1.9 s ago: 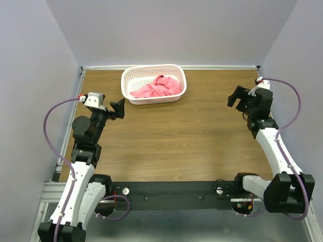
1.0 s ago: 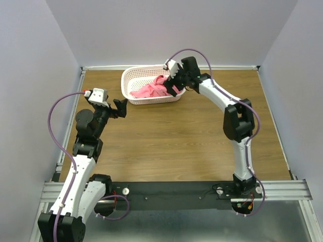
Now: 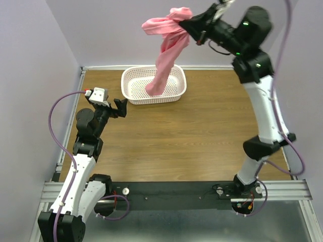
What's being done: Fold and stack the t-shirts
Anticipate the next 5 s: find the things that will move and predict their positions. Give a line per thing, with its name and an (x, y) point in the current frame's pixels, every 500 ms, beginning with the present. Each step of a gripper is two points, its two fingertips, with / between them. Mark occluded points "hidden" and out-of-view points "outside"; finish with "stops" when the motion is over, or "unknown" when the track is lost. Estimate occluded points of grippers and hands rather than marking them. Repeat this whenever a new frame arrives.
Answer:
pink t-shirt: (168, 45) (191, 93) (190, 106) (189, 119) (189, 126) stops
white perforated basket: (154, 84) (154, 84) (154, 84) (154, 84) (154, 84) (154, 84) (154, 84) (151, 85) (136, 86) (103, 91) (97, 88)
robot's left gripper: (109, 96)/(127, 99) (108, 96)/(127, 98) (108, 95)/(126, 98) (108, 95)/(126, 98) (111, 96)/(128, 99) (143, 90)/(155, 103) (157, 93)/(160, 105) (159, 103)/(159, 104) (150, 101)/(150, 102) (124, 95)/(125, 95) (116, 87)/(117, 87)
robot's right gripper: (179, 22)/(179, 22) (181, 41)/(181, 41) (186, 69)/(186, 69) (197, 92)/(208, 77) (213, 111)/(223, 106) (212, 112)/(220, 103) stops

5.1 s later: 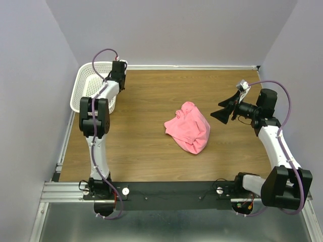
pink t-shirt: (189, 128) (189, 128) (189, 128) (189, 128) (189, 128) (189, 130) (212, 123) (214, 125) stops
robot's left gripper: (114, 86)/(118, 86) (103, 69)/(120, 69) (104, 105)/(123, 108) (100, 105)/(119, 108) (100, 105)/(119, 108) (107, 104)/(125, 109) (138, 113)/(150, 118) (159, 123)/(171, 127) (170, 109)/(182, 112) (172, 113)/(182, 117) (180, 119)/(180, 119)
robot's right gripper: (211, 114)/(218, 104) (207, 118)/(213, 108) (175, 143)/(178, 127) (169, 137)/(172, 126) (170, 130)/(170, 130) (184, 112)/(184, 112) (263, 112)/(263, 112) (240, 120)/(254, 113) (223, 106)/(232, 103) (224, 108)/(227, 107) (226, 109)/(226, 109)

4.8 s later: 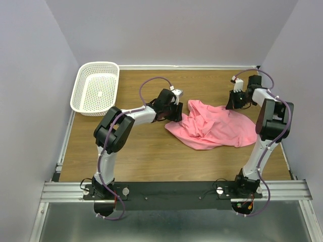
pink t-shirt: (215, 126) (215, 125) (216, 125) (216, 125) (217, 124) (219, 122) (220, 120) stops
robot's left gripper: (176, 116)/(183, 119) (169, 122)/(169, 122) (150, 119)/(155, 120) (156, 117)/(163, 117) (164, 127)/(170, 128) (158, 131)/(165, 131) (158, 131)/(164, 132) (159, 129)/(166, 130) (148, 127)/(155, 128) (147, 133)/(154, 134) (151, 135)/(158, 135)
robot's right gripper: (226, 108)/(226, 108) (237, 103)/(237, 103) (248, 125)/(260, 123) (226, 103)/(235, 99) (219, 101)/(228, 96) (219, 101)/(219, 101) (247, 93)/(255, 93) (202, 115)/(208, 106) (176, 119)/(181, 107) (180, 113)/(180, 113) (190, 117)/(190, 117)

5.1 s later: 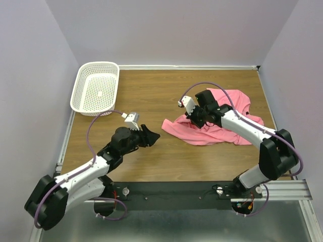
robot's left gripper: (153, 134)/(160, 135) (160, 131)/(168, 131) (159, 126)/(167, 127) (161, 123)/(169, 124) (156, 122)/(164, 125) (147, 123)/(156, 125) (145, 125)/(154, 128) (149, 124)/(158, 127) (161, 109)/(169, 120) (173, 111)/(178, 124) (179, 110)/(182, 121)
robot's right gripper: (192, 122)/(192, 122) (194, 94)/(194, 94) (201, 94)/(206, 92) (202, 98)/(202, 98) (193, 96)/(203, 89) (187, 100)/(193, 90) (191, 96)/(196, 87) (194, 95)/(194, 94) (188, 102)/(188, 102) (184, 112)/(184, 112) (184, 115)/(184, 115)

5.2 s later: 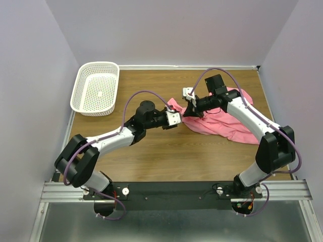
pink t-shirt: (222, 116) (221, 116) (220, 116) (220, 116) (220, 116) (214, 114) (188, 103) (203, 111) (204, 141) (193, 144) (189, 134)
robot's left gripper: (180, 112)/(182, 121) (179, 115)/(179, 115) (170, 121)/(170, 121) (169, 122)/(169, 122) (169, 122)/(169, 122) (167, 120)/(167, 120) (134, 88)/(134, 88) (87, 86)/(87, 86) (148, 94)/(148, 94) (144, 85)/(144, 85) (144, 79)/(144, 79)
robot's right gripper: (183, 116)/(183, 116) (187, 116)/(189, 103) (206, 86)/(214, 82) (205, 84)/(213, 81) (206, 87)/(211, 85) (209, 87)/(209, 87) (246, 45)/(246, 45) outside (253, 68)/(253, 68) (215, 85)/(215, 85) (215, 70)/(215, 70)

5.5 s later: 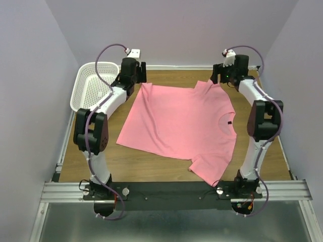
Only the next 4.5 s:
pink t-shirt: (184, 125) (184, 125) (184, 125) (193, 125) (201, 127) stops
robot's left gripper: (133, 73)/(145, 73) (128, 121)/(139, 120) (134, 142)/(145, 136) (133, 131)/(143, 126) (150, 114)/(161, 113) (147, 78)/(155, 76) (149, 81)/(157, 80) (149, 85)/(156, 83) (147, 83)/(154, 81) (146, 86)/(153, 84)
robot's right gripper: (211, 78)/(223, 74) (224, 136)/(235, 130) (230, 139)/(234, 136) (251, 144)/(260, 139) (243, 125)/(255, 119) (232, 89)/(238, 88) (231, 78)/(237, 79) (229, 78)/(232, 79) (231, 78)/(232, 78) (231, 79)/(231, 79)

